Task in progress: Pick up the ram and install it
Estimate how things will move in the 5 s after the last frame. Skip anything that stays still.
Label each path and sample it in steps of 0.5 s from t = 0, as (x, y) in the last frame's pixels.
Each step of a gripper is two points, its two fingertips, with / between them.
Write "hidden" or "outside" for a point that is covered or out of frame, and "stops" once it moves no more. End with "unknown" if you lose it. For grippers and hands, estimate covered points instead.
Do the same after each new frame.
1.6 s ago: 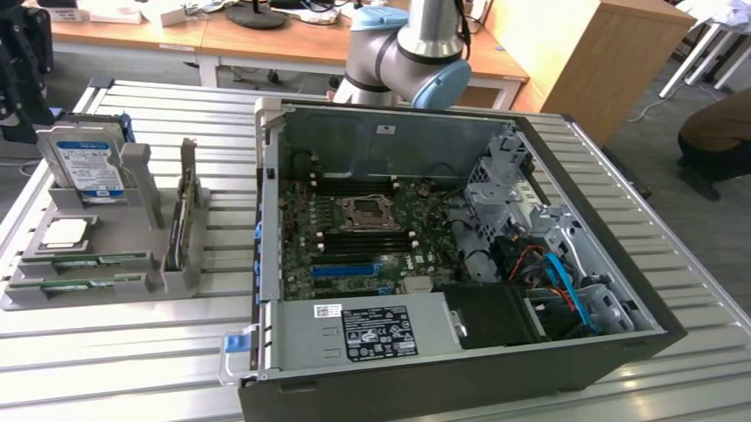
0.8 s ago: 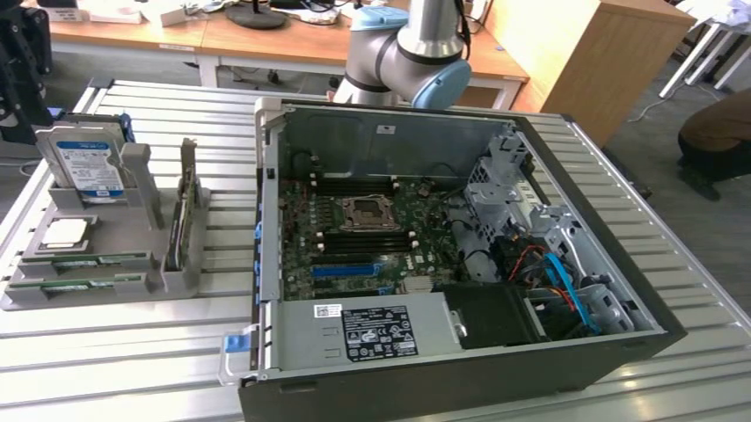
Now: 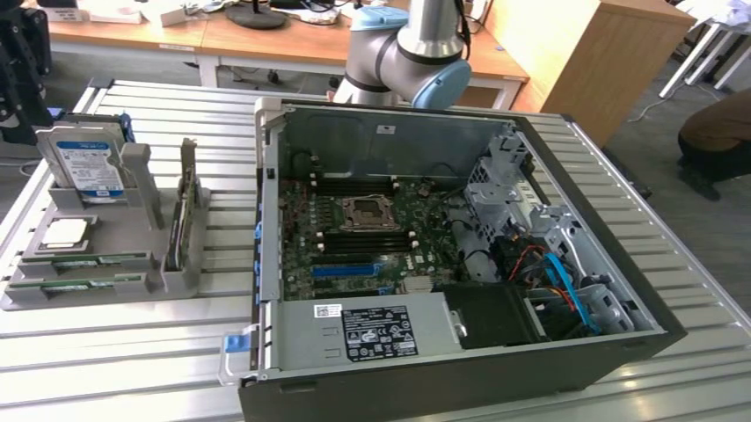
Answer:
black robot gripper: (23, 143)/(42, 125) (27, 147)/(45, 129) (30, 153)/(48, 134) (34, 159)/(52, 141) (38, 166)/(54, 148) (42, 172)/(57, 154) (45, 179)/(61, 160) (49, 185)/(64, 166) (52, 191)/(67, 172) (56, 197)/(70, 178) (59, 202)/(73, 184)

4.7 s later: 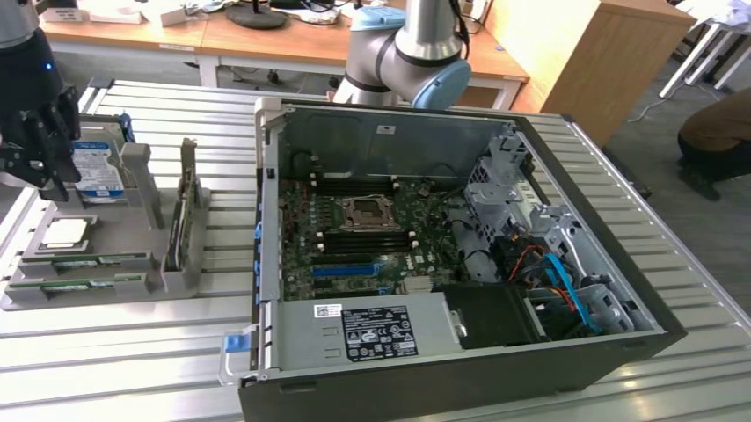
black robot gripper: (58, 199)/(72, 181) (60, 204)/(74, 186) (62, 209)/(76, 191) (66, 215)/(79, 196) (68, 218)/(81, 199) (68, 218)/(81, 199) (68, 218)/(81, 200) (68, 219)/(81, 200) (68, 220)/(80, 201) (67, 223)/(78, 204) (63, 229)/(75, 209)

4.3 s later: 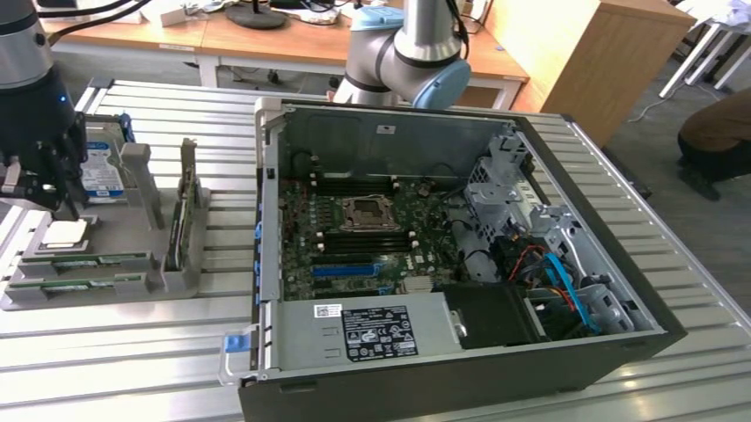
black robot gripper: (68, 220)/(80, 202) (64, 226)/(76, 207) (61, 232)/(73, 213) (57, 238)/(70, 218) (53, 245)/(66, 224) (50, 248)/(64, 227) (48, 251)/(62, 230) (49, 253)/(63, 232) (52, 257)/(65, 235) (55, 262)/(68, 240) (58, 266)/(71, 244)

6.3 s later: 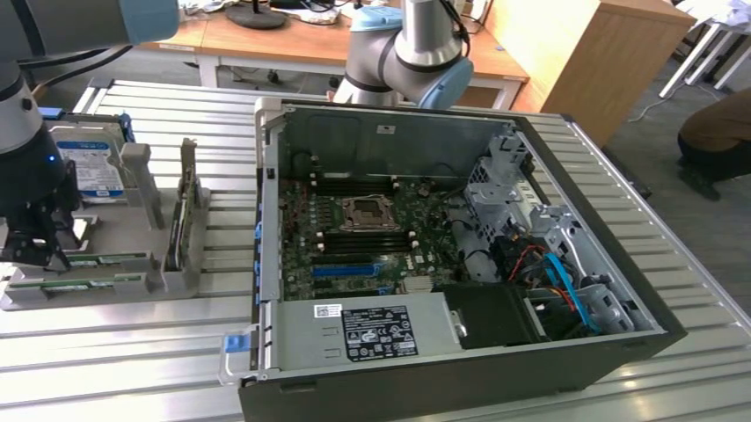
black robot gripper: (59, 271)/(72, 249) (58, 272)/(71, 250) (58, 272)/(70, 251) (58, 273)/(69, 252) (58, 274)/(69, 252) (60, 277)/(71, 255) (62, 279)/(73, 257) (64, 281)/(74, 259) (65, 284)/(76, 261) stops

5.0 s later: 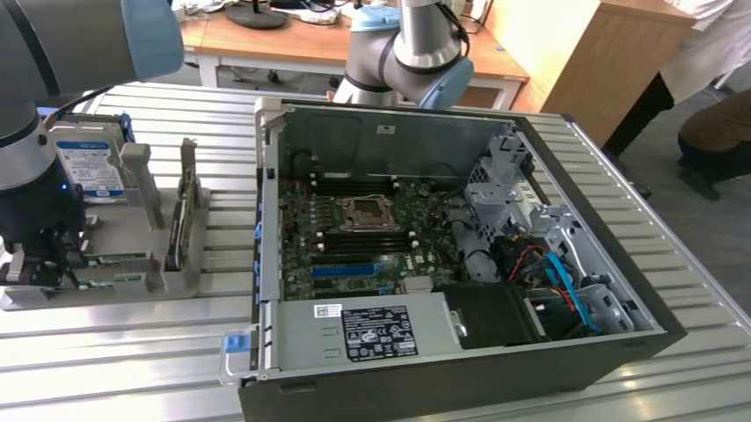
black robot gripper: (68, 288)/(79, 266) (69, 289)/(79, 267) (70, 290)/(80, 267) (72, 290)/(82, 267) (77, 290)/(87, 267) (83, 290)/(93, 267) (87, 290)/(96, 268) stops

